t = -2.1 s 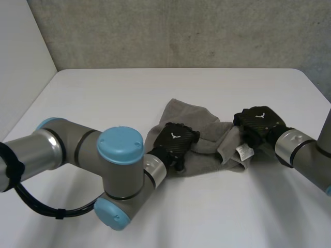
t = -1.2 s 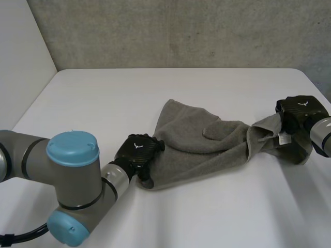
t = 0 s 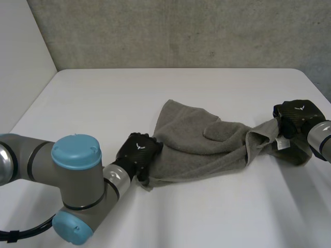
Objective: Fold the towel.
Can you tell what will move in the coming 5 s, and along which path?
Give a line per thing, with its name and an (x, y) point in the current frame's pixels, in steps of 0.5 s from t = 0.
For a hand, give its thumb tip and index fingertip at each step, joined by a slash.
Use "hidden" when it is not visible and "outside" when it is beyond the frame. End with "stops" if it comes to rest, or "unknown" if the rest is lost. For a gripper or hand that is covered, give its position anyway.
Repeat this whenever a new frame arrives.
gray towel: (215, 145) (205, 127) (188, 94) (175, 68) (180, 129) (181, 137) (181, 136) (181, 133) (183, 131) (185, 131) (186, 132)
left robot hand: (143, 179)/(161, 148) (125, 149)/(138, 125) (93, 79)/(101, 64) (77, 50)/(83, 37) (104, 141)/(115, 122) (110, 149)/(122, 127) (110, 149)/(121, 127) (110, 150)/(121, 129) (107, 149)/(119, 125) (117, 153)/(129, 120) (131, 159)/(143, 115)
right robot hand: (287, 136)/(276, 116) (279, 113)/(269, 93) (264, 68)/(256, 48) (263, 51)/(254, 32) (257, 137)/(240, 116) (254, 172)/(232, 133) (251, 176)/(233, 138) (255, 158)/(241, 131) (266, 149)/(254, 125) (273, 147)/(259, 123) (275, 145)/(262, 121)

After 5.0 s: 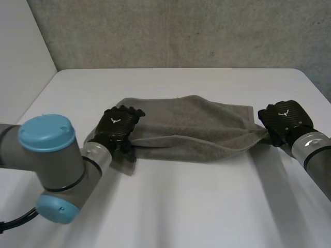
gray towel: (186, 132) (189, 131) (191, 126) (185, 132) (184, 111) (181, 113) (179, 125) (183, 141) (181, 139) (179, 135) (178, 136)
left robot hand: (132, 160)/(144, 114) (128, 146)/(136, 115) (105, 127)/(113, 103) (75, 139)/(86, 120) (84, 98)/(95, 76) (82, 111)/(92, 91) (69, 135)/(80, 116) (74, 131)/(85, 113) (98, 123)/(107, 105) (102, 127)/(113, 99) (96, 139)/(111, 100)
right robot hand: (276, 145)/(262, 121) (275, 147)/(261, 122) (283, 136)/(270, 115) (301, 151)/(276, 130) (287, 101)/(268, 82) (281, 113)/(262, 92) (289, 140)/(265, 116) (284, 143)/(262, 124) (258, 130)/(244, 113) (254, 133)/(239, 107) (262, 151)/(239, 111)

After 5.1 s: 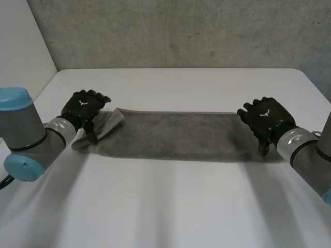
gray towel: (178, 136) (178, 136) (178, 136) (181, 136) (195, 137) (190, 139) (174, 139) (174, 139) (179, 141) (188, 144) (189, 146)
left robot hand: (95, 142)/(110, 100) (92, 138)/(106, 95) (90, 134)/(101, 89) (91, 132)/(100, 86) (100, 137)/(109, 90) (107, 133)/(118, 83) (116, 133)/(130, 82) (128, 140)/(145, 90) (144, 151)/(162, 102) (136, 158)/(153, 111) (140, 149)/(153, 101)
right robot hand: (263, 155)/(239, 112) (269, 157)/(247, 120) (275, 159)/(256, 127) (283, 158)/(267, 132) (304, 137)/(290, 116) (235, 134)/(217, 113) (150, 156)/(127, 131) (175, 160)/(151, 133) (227, 158)/(208, 132) (245, 167)/(227, 143) (237, 164)/(218, 133)

